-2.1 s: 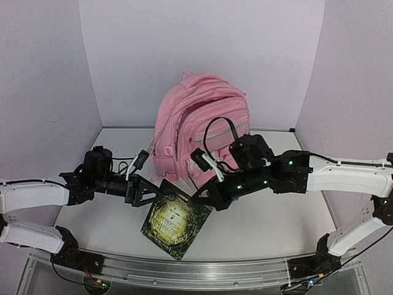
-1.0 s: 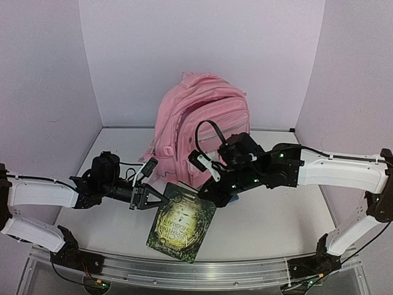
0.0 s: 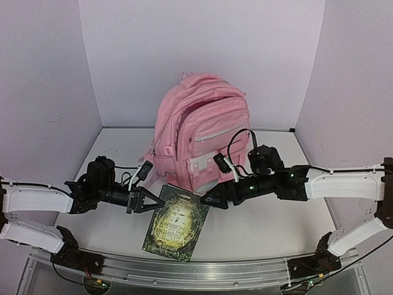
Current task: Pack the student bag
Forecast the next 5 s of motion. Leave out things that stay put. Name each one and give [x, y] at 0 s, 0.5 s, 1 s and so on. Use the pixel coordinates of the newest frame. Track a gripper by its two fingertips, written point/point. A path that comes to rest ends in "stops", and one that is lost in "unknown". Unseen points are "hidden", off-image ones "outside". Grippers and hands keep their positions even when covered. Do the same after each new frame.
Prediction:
green hardcover book: [177, 222] [176, 222] [178, 218] [181, 206] [183, 208] [180, 187] [172, 137] [167, 111] [168, 94] [175, 89] [179, 83]
robot's left gripper: [163, 203]/[163, 203] [163, 203]/[163, 203] [161, 198]/[163, 201] [159, 190]/[161, 198] [166, 196]/[165, 197] [159, 178]/[159, 179] [151, 132]/[152, 133] [147, 105]/[148, 106] [141, 84]/[143, 84] [162, 85]/[163, 86] [157, 79]/[159, 79]
robot's right gripper: [201, 200]/[213, 196] [196, 203]/[202, 201] [197, 202]/[198, 202] [207, 187]/[208, 186] [209, 189]/[209, 188] [210, 150]/[220, 146] [221, 83]/[245, 86] [210, 94]/[236, 95] [213, 100]/[234, 101] [225, 105]/[230, 106] [230, 113]/[230, 113]

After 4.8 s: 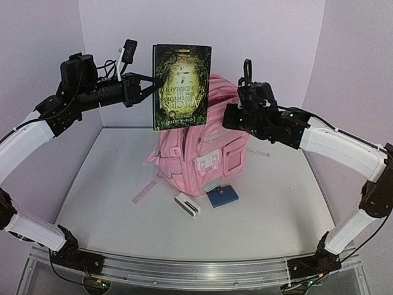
green hardcover book: [181, 87] [176, 77] [182, 76] [187, 75] [188, 77] [202, 99] [211, 114] hidden hidden hidden hidden
robot's left gripper: [160, 81]/[161, 81] [152, 69]/[154, 70] [158, 64]/[159, 64] [173, 74]/[174, 74] [167, 71]/[169, 72] [185, 95]/[186, 96] [194, 114]/[196, 115] [196, 115]/[204, 120] [172, 101]/[184, 106] [149, 107]/[168, 110] [150, 126]/[170, 129]
robot's right gripper: [230, 113]/[230, 113] [231, 114]/[231, 114] [233, 115]/[233, 115] [233, 116]/[233, 116] [233, 116]/[233, 116] [232, 116]/[232, 116] [231, 115]/[231, 115] [230, 115]/[230, 115] [224, 112]/[239, 115] [248, 90]/[269, 99] [255, 116]/[265, 130]

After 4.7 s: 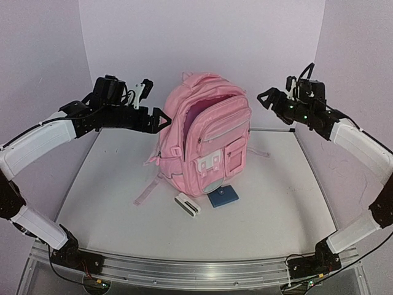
robot's left gripper: [150, 119]/[170, 122] [154, 134]/[168, 137] [166, 137]/[170, 139] [170, 140]/[170, 140] stops
robot's right gripper: [258, 97]/[273, 109] [255, 126]/[260, 140] [255, 132]/[254, 145] [252, 135]/[250, 145] [249, 128]/[246, 136] [249, 127]/[248, 129] [252, 122]/[252, 122] [254, 91]/[254, 91] [257, 108]/[258, 119] [250, 116]/[246, 130] [249, 118]/[245, 128]

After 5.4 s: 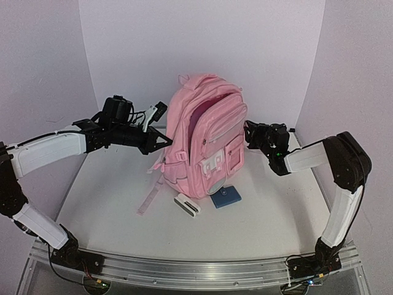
robot's left gripper: [171, 143]/[171, 143] [170, 143]/[170, 143] [169, 143]/[170, 143] [169, 143]/[169, 144] [168, 144]/[168, 144] [168, 144]/[168, 144] [168, 144]/[168, 144] [168, 144]/[168, 144] [162, 132]/[174, 139] [162, 126]/[178, 133] [171, 130]/[175, 132]
robot's right gripper: [248, 121]/[246, 127] [247, 119]/[247, 120] [249, 117]/[246, 123] [248, 120]/[245, 128] [246, 118]/[244, 123] [248, 115]/[247, 116] [249, 111]/[249, 111] [253, 78]/[253, 78] [258, 87]/[258, 96] [249, 111]/[247, 125] [246, 114]/[242, 125]

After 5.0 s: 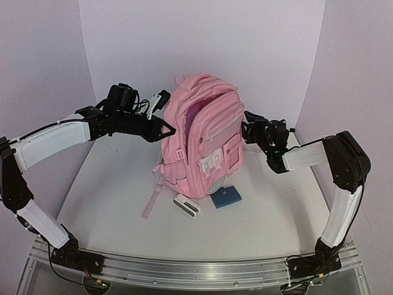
robot's left gripper: [172, 131]/[174, 132] [173, 132]/[174, 132] [173, 132]/[174, 132] [173, 132]/[174, 132] [173, 132]/[174, 132] [171, 132]/[172, 133] [169, 132]/[170, 133] [170, 134]/[170, 134] [169, 136]/[170, 136] stops
robot's right gripper: [246, 113]/[242, 122] [244, 111]/[241, 117] [244, 109]/[240, 115] [242, 108]/[242, 108] [245, 94]/[245, 95] [239, 83]/[239, 83] [220, 81]/[220, 81] [191, 95]/[191, 94] [171, 125]/[171, 125] [170, 151]/[170, 150] [170, 162]/[171, 162]

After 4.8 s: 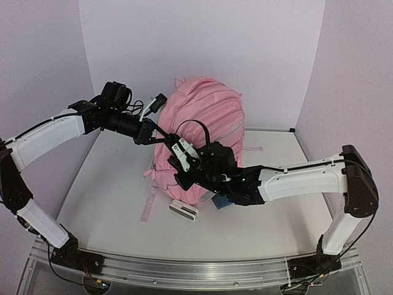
blue wallet: [226, 197] [227, 198] [227, 198] hidden hidden hidden [229, 198] [235, 198] stops
robot's left gripper: [168, 138]/[169, 138] [169, 140]/[169, 140] [167, 141]/[168, 142] [167, 141]/[167, 141] [164, 137]/[165, 138] [162, 132]/[166, 136] [170, 124]/[177, 128] [184, 135]/[196, 141] [169, 137]/[186, 145] [180, 144]/[182, 144] [181, 145]/[182, 145]
robot's right gripper: [170, 161]/[170, 161] [175, 163]/[176, 163] [176, 167]/[177, 166] [176, 170]/[179, 168] [184, 200]/[187, 197] [190, 161]/[205, 158] [217, 138]/[233, 140] [224, 128]/[239, 135] [228, 142]/[234, 148] [210, 162]/[216, 167] [209, 160]/[213, 165]

